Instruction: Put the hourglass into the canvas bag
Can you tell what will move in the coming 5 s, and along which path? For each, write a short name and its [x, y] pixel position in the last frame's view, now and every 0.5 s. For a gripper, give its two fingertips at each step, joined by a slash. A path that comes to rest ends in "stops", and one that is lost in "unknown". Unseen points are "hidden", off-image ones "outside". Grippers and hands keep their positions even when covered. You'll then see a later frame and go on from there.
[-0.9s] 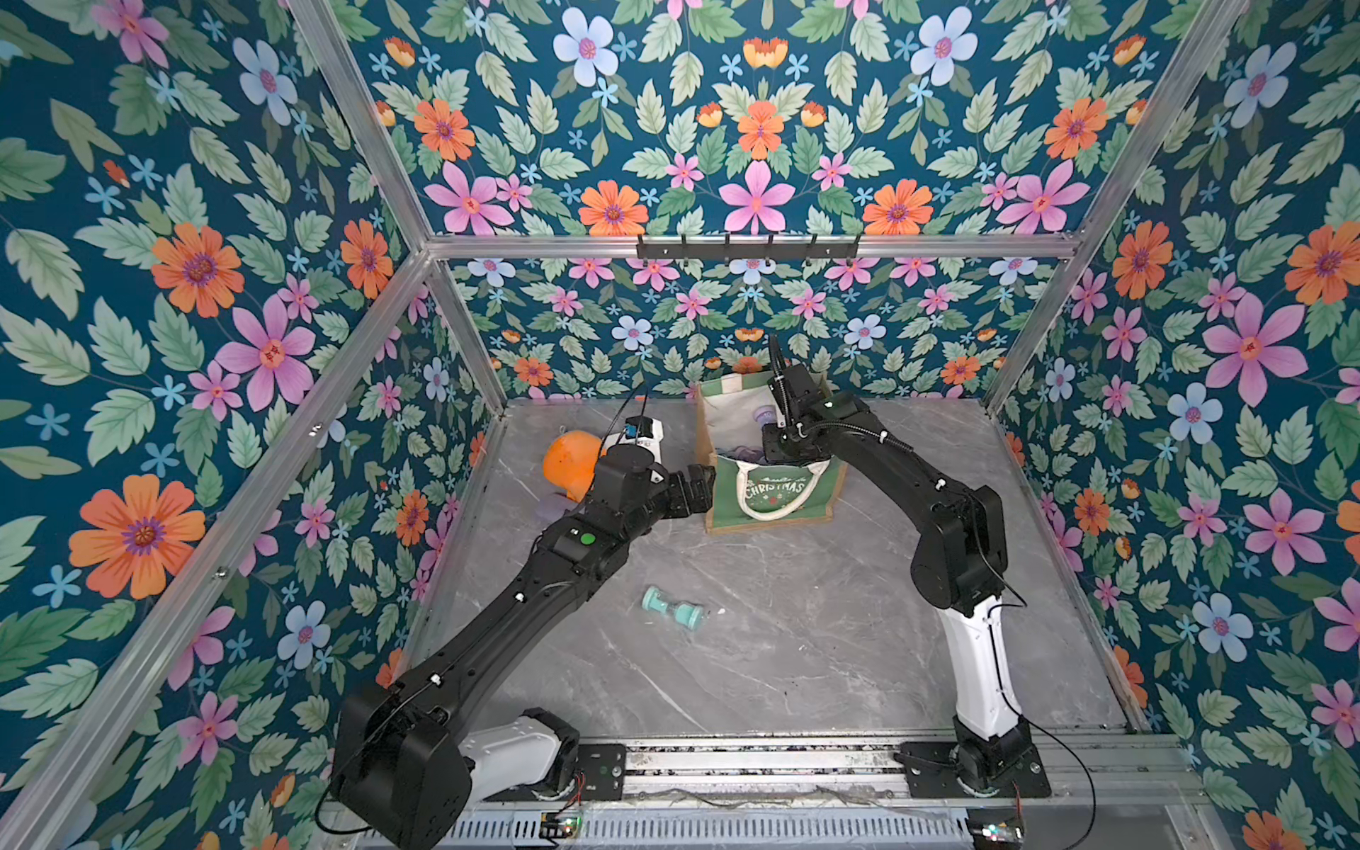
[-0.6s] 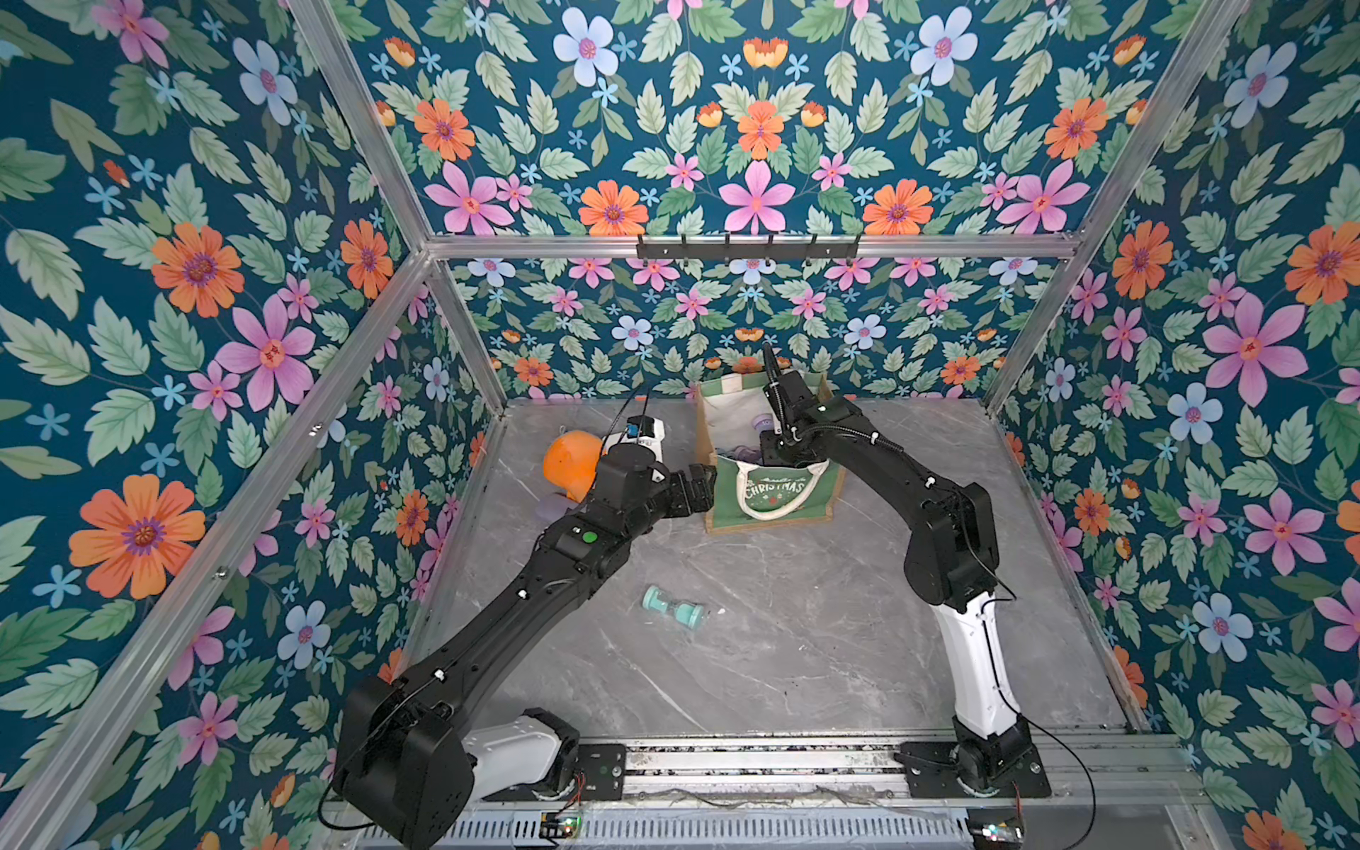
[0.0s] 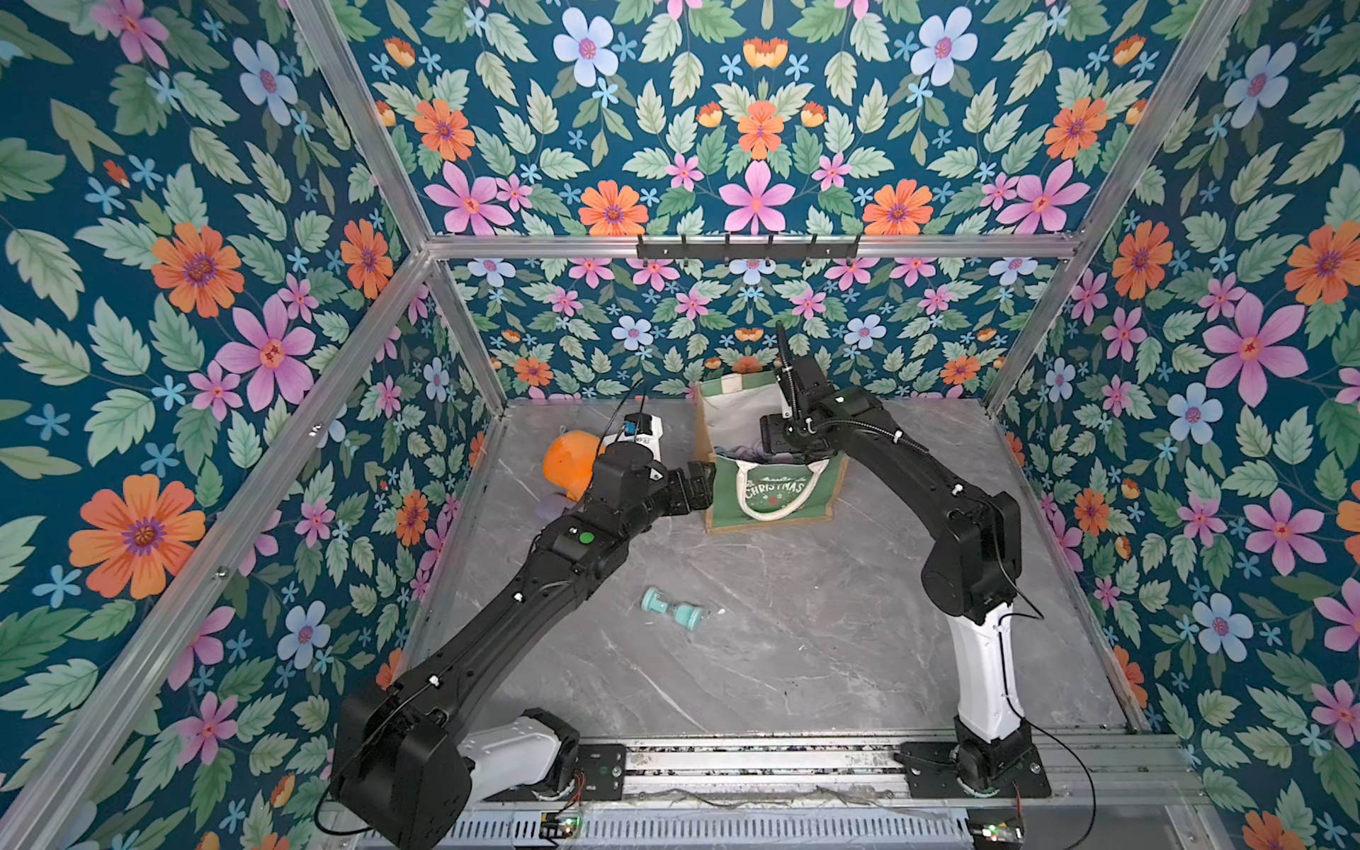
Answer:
teal hourglass: [674, 608] [674, 608] [674, 608] [674, 608] [674, 608] [674, 605] [676, 597] [681, 552] [686, 508] [744, 423] [761, 410]
left gripper: [710, 467]/[712, 489] [693, 474]/[697, 495] [665, 504]/[672, 530] [644, 530]/[652, 556] [636, 541]/[644, 567] [633, 542]/[642, 569] [633, 544]/[642, 569] [629, 531]/[639, 558] [625, 518]/[636, 546] [655, 489]/[661, 516] [688, 472]/[693, 495]
right gripper: [761, 436]/[773, 416] [761, 440]/[769, 416] [722, 525]/[733, 503] [689, 592]/[701, 571] [672, 616]/[683, 597] [670, 613]/[681, 597] [672, 606]/[682, 591] [679, 563]/[689, 546] [685, 520]/[696, 501] [739, 436]/[752, 416] [757, 423]/[769, 406]

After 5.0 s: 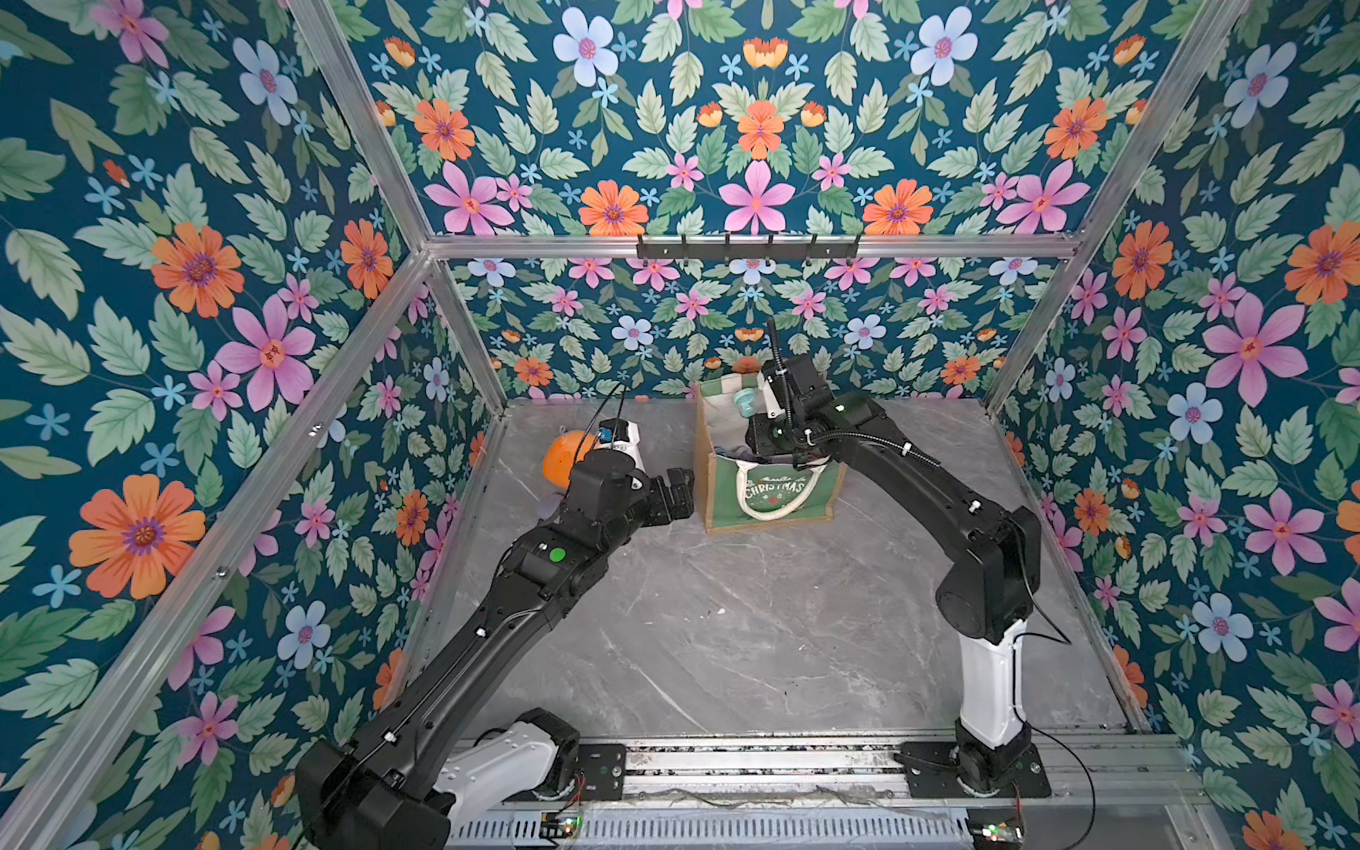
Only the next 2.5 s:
teal hourglass: [761, 410] [754, 433] [751, 441] [748, 449] stops
left gripper: [688, 472]/[693, 495] [697, 470]/[701, 493] [675, 465]/[684, 490] [653, 461]/[666, 487] [621, 468]/[644, 490] [549, 524]/[605, 520]
right gripper: [757, 423]/[769, 406] [748, 442]/[761, 425] [784, 437]/[794, 416] [819, 431]/[828, 407] [856, 442]/[863, 414] [896, 515]/[905, 489]

